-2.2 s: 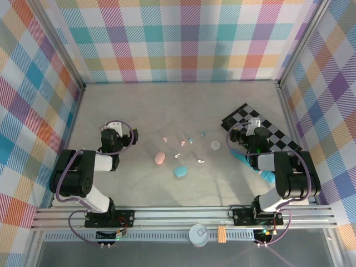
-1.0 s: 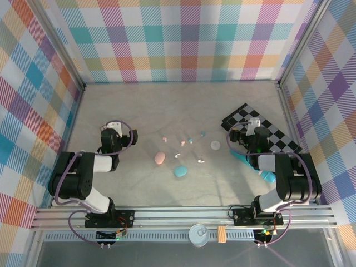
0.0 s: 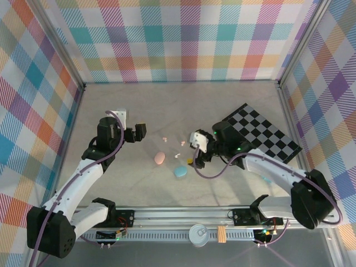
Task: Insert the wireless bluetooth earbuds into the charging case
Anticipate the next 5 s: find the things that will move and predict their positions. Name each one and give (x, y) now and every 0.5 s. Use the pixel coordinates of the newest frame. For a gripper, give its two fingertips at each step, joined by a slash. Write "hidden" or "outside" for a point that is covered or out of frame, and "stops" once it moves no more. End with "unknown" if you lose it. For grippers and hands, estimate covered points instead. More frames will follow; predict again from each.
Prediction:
blue charging case: (180, 171) (180, 171) (179, 170) (180, 166) (186, 147) (187, 135) (185, 135) (185, 138) stops
robot's left gripper: (123, 123)/(143, 125) (123, 126)/(143, 127) (123, 126)/(143, 127) (126, 124)/(145, 126) (151, 127)/(168, 139) (169, 132)/(180, 147) (182, 138)/(185, 151) (184, 137)/(185, 148) stops
robot's right gripper: (188, 159)/(192, 139) (183, 176)/(182, 159) (182, 174)/(181, 164) (182, 172)/(182, 165) (189, 151)/(190, 145) (191, 139)/(192, 133) (188, 140)/(188, 133) (189, 143)/(189, 137) stops

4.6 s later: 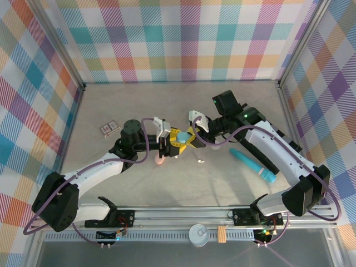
blue charging case: (184, 137) (184, 138) (184, 138) (184, 138) (185, 138) (185, 138) (185, 138) (185, 138) (183, 134) (176, 125) (173, 124)
robot's left gripper: (185, 137)/(186, 146) (185, 137)/(186, 146) (185, 139)/(186, 146) (185, 139)/(186, 146) (186, 140)/(186, 146) (186, 139)/(186, 145) (186, 139)/(186, 146) (185, 139)/(186, 145) (185, 139)/(185, 146) (176, 128)/(178, 134) (174, 127)/(176, 133)
robot's right gripper: (188, 142)/(188, 136) (188, 143)/(188, 136) (189, 143)/(189, 137) (189, 144)/(189, 135) (191, 144)/(191, 134) (190, 143)/(190, 133) (191, 141)/(192, 130) (190, 135)/(192, 122) (188, 131)/(191, 116) (200, 125)/(206, 109) (204, 122)/(215, 122)

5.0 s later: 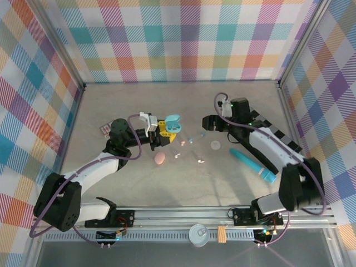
blue earbud: (203, 135) (203, 135) (203, 135) (202, 135) (201, 136) (200, 136) (198, 137) (196, 137) (195, 137) (197, 138) (204, 137)
robot's right gripper: (204, 122)/(215, 122) (201, 124)/(208, 127) (199, 129)/(205, 133) (198, 129)/(203, 132) (198, 131)/(203, 134) (197, 132)/(201, 134) (197, 133)/(200, 135) (195, 135)/(198, 136) (194, 135)/(197, 136) (196, 136)/(197, 136) (205, 133)/(207, 134)

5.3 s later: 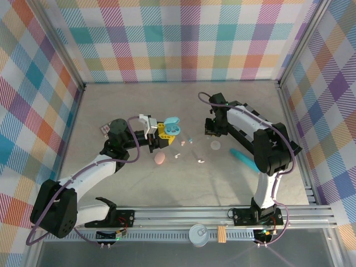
blue earbud: (209, 136) (204, 132) (200, 129) hidden hidden hidden hidden (175, 123) (174, 123) stops
robot's right gripper: (208, 135)/(211, 135) (209, 132)/(211, 132) (201, 125)/(204, 125) (189, 122)/(191, 122) (181, 124)/(184, 123) (179, 124)/(182, 124) (177, 124)/(182, 124) (188, 125)/(194, 123) (204, 122)/(210, 125) (188, 135)/(193, 137) (187, 138)/(192, 139)

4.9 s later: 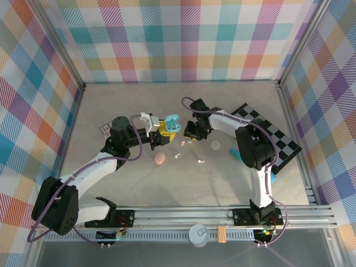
blue earbud: (189, 141) (190, 143) (190, 144) (190, 145) (193, 145) (196, 146) (197, 146) (197, 146) (198, 141) (199, 129) (187, 117)
robot's right gripper: (187, 136)/(191, 138) (186, 139)/(190, 140) (185, 142)/(190, 142) (186, 142)/(190, 142) (190, 144)/(194, 143) (194, 144)/(199, 143) (192, 143)/(198, 142) (194, 145)/(198, 144) (196, 145)/(198, 144) (197, 127)/(199, 127) (186, 114)/(187, 114)

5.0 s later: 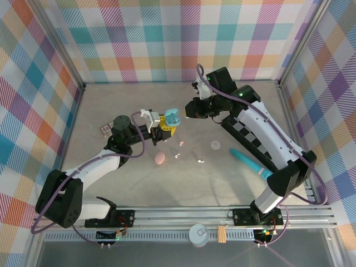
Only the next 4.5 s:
blue earbud: (187, 117) hidden hidden hidden hidden hidden hidden (174, 115) (173, 116) hidden
robot's right gripper: (185, 114)/(186, 114) (167, 114)/(168, 114) (166, 115)/(167, 115) (166, 116)/(167, 116) (166, 116)/(168, 116) (166, 116)/(170, 115) (167, 114)/(173, 113) (174, 104)/(183, 103) (168, 101)/(180, 99) (174, 110)/(187, 110)

